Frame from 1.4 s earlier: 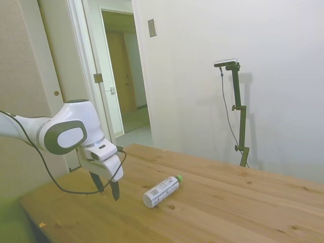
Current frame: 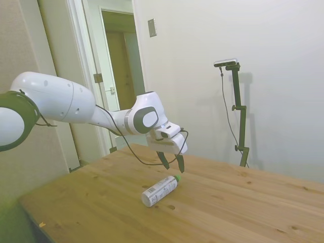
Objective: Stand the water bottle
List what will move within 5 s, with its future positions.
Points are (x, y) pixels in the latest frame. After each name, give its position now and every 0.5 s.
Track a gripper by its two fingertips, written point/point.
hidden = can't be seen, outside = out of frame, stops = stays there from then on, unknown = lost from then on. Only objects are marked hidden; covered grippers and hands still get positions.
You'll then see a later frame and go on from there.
white bottle with green cap: (160, 191) (160, 191) (160, 191) (161, 192) (160, 192) (166, 177) (177, 162) (185, 160) (195, 153) (198, 157) (199, 159)
gripper: (182, 170)/(169, 167) (186, 183)/(173, 179) (186, 186)/(173, 182) (184, 186)/(176, 184) (180, 186)/(177, 184) (178, 161)/(175, 160) (186, 143)/(184, 142) (189, 144)/(187, 143) (199, 133)/(196, 132) (202, 140)/(200, 139) (202, 141)/(199, 140)

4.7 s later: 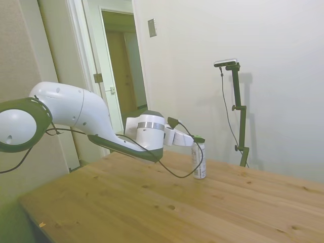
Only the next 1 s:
gripper: (202, 140)/(200, 139) (203, 143)/(198, 140) (196, 143)/(188, 138)

